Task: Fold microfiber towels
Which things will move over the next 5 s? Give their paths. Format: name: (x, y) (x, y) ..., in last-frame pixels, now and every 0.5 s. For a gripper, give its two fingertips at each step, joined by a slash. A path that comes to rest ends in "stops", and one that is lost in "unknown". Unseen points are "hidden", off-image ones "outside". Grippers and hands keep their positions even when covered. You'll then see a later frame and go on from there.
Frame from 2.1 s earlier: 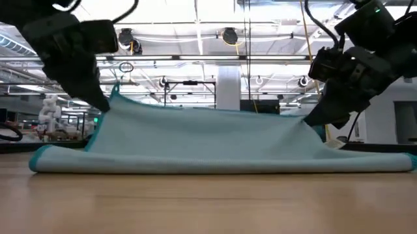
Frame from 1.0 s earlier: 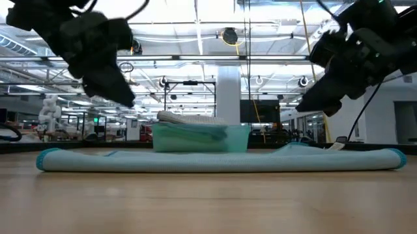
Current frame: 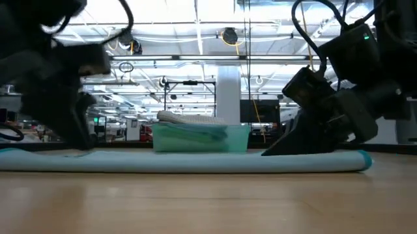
light blue towel with teal trim: (182, 161) (181, 161) (181, 161) (184, 160) (187, 159) (192, 155) (190, 151) (190, 150) (190, 150) (191, 153) (192, 155)
robot's left gripper: (88, 152)/(84, 152) (99, 116)/(96, 114) (80, 120)/(69, 117) (29, 159)/outside (14, 160)/(11, 161) (85, 101)/(84, 100) (100, 86)/(99, 85) (108, 79)/(106, 77) (119, 82)/(103, 73) (73, 139)/(31, 154) (70, 145)/(43, 160)
robot's right gripper: (264, 157)/(264, 157) (257, 120)/(257, 120) (279, 129)/(279, 129) (272, 112)/(272, 112) (255, 102)/(254, 102) (169, 47)/(175, 61) (103, 79)/(121, 93) (112, 87)/(119, 91) (128, 106)/(129, 106) (137, 114)/(137, 114) (137, 115)/(137, 115)

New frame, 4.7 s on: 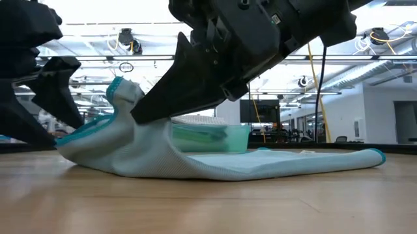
light blue towel with teal trim: (192, 155) (192, 155) (191, 155) (186, 155) (182, 154) (177, 154) (172, 154) (177, 152) (189, 148) (203, 150) (214, 155)
robot's left gripper: (82, 130)/(51, 147) (72, 148)/(50, 163) (66, 156)/(65, 157) (69, 153)/(68, 154) (69, 152)/(68, 153) (90, 132)/(90, 133) (118, 102)/(118, 101) (148, 84)/(149, 84) (155, 88)/(155, 87) (169, 93)/(169, 93) (168, 90)/(168, 90)
robot's right gripper: (137, 115)/(137, 115) (137, 115)/(137, 115) (136, 114)/(137, 115) (123, 96)/(141, 108) (100, 77)/(124, 98) (32, 100)/(73, 113) (51, 103)/(85, 106) (73, 88)/(113, 86) (111, 55)/(144, 53) (100, 68)/(138, 68) (109, 139)/(138, 131)

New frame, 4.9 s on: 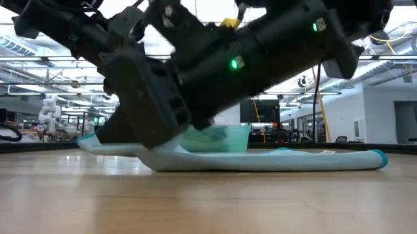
light blue towel with teal trim: (215, 156) (204, 151) (199, 150) (152, 144) (171, 144) (177, 148) (177, 148) (177, 148) (173, 128) (179, 101) (192, 111)
robot's left gripper: (169, 90)/(169, 90) (158, 97)/(158, 97) (149, 90)/(149, 89) (118, 75)/(118, 75) (113, 81)/(114, 80) (132, 102)/(132, 102) (132, 103)/(132, 102) (132, 103)/(132, 102) (91, 96)/(91, 94) outside (120, 66)/(119, 65)
robot's right gripper: (105, 133)/(136, 126) (147, 116)/(165, 118) (274, 144)/(275, 140) (263, 177)/(263, 177) (253, 137)/(252, 136) (192, 66)/(192, 79) (122, 151)/(138, 142) (115, 174)/(125, 167) (181, 132)/(181, 133) (301, 31)/(299, 32) (269, 64)/(268, 64)

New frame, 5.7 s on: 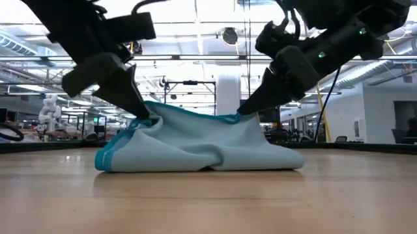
light blue towel with teal trim: (195, 143) (191, 147) (187, 152) (182, 156) (173, 156) (169, 155) (173, 157) (182, 160) (182, 161) (175, 160) (175, 160)
robot's left gripper: (147, 116)/(147, 117) (150, 125)/(150, 126) (157, 117)/(158, 123) (163, 135)/(164, 138) (146, 153)/(146, 155) (177, 82)/(177, 81) (130, 177)/(129, 178) (114, 130)/(112, 129) (113, 165)/(112, 165) (108, 131)/(108, 131) (77, 129)/(87, 120)
robot's right gripper: (239, 111)/(239, 111) (236, 111)/(238, 112) (240, 112)/(242, 114) (219, 125)/(220, 126) (220, 152)/(220, 152) (219, 97)/(219, 98) (202, 149)/(202, 149) (218, 162)/(219, 163) (224, 155)/(225, 156) (200, 92)/(201, 95) (197, 96)/(200, 103)

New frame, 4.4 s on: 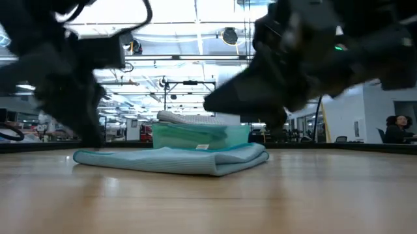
light blue towel with teal trim: (175, 160) (175, 160) (175, 160) (174, 159) (161, 158) (147, 156) (146, 156) (149, 156) (144, 155) (143, 150) (150, 145)
robot's left gripper: (101, 149)/(100, 150) (89, 118)/(94, 111) (69, 160)/(90, 154) (88, 159)/(89, 159) (87, 155)/(87, 156) (96, 150)/(96, 151) (113, 149)/(112, 149) (119, 148)/(118, 149) (119, 148)/(119, 149) (133, 129)/(133, 130) (125, 125)/(124, 126)
robot's right gripper: (204, 102)/(205, 104) (197, 94)/(201, 100) (195, 101)/(199, 107) (171, 91)/(175, 96) (169, 115)/(173, 120) (174, 124)/(183, 129) (187, 137)/(202, 142) (193, 148)/(207, 154) (202, 156)/(205, 157) (203, 130)/(203, 130) (198, 108)/(198, 108)

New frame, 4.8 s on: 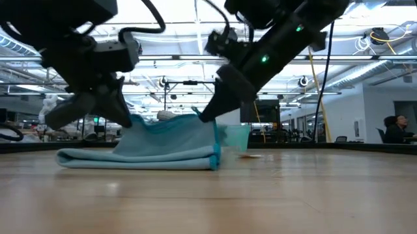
light blue towel with teal trim: (151, 146) (148, 143) (145, 141) (139, 139) (130, 148) (128, 163) (130, 166) (127, 166) (126, 166) (147, 158) (156, 138)
robot's left gripper: (131, 125)/(131, 125) (110, 131)/(108, 132) (105, 116)/(105, 116) (73, 110)/(72, 111) (61, 101)/(35, 96) (113, 75)/(96, 66) (113, 174)/(95, 180) (142, 60)/(124, 42) (170, 146)/(150, 178) (166, 188)/(163, 195) (184, 131)/(184, 131)
robot's right gripper: (202, 118)/(202, 118) (193, 97)/(193, 97) (197, 89)/(197, 90) (204, 89)/(204, 90) (218, 93)/(212, 102) (241, 86)/(218, 109) (270, 102)/(244, 117) (284, 102)/(244, 110) (258, 78)/(237, 95) (257, 76)/(234, 92) (254, 83)/(234, 84)

